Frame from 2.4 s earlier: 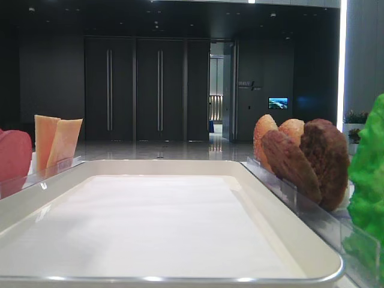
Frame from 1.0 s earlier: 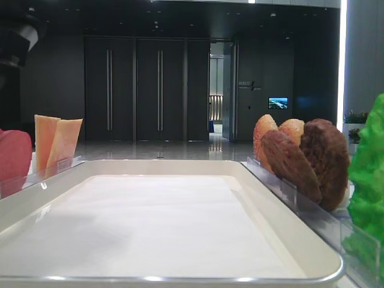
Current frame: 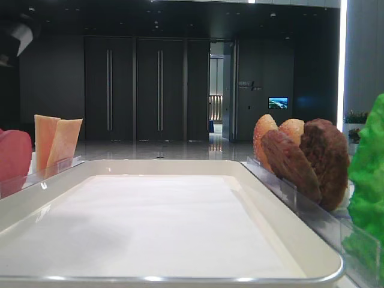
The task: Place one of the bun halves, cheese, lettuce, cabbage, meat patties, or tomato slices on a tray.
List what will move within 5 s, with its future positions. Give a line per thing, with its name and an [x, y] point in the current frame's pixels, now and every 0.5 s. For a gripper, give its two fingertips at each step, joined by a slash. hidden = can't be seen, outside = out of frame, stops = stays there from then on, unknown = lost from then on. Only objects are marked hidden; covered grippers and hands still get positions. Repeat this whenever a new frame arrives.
toasted bottom bun half: hidden hidden [2, 98] [78, 122] [158, 168] [173, 188] [170, 197] [165, 204] [160, 210] [154, 217] [143, 238]
black robot gripper: outside outside outside [100, 89]/[66, 109] [147, 129]/[120, 151] [161, 151]/[136, 173] [158, 163]/[134, 184] [158, 166]/[120, 197] [159, 169]/[106, 209] [160, 171]/[92, 221] [128, 164]/[51, 208]

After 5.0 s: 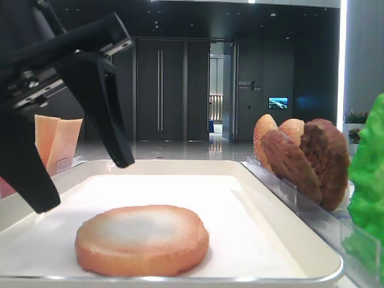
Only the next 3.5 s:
black robot gripper: [125, 163]/[48, 206] [14, 90]/[0, 135] outside outside outside outside outside outside

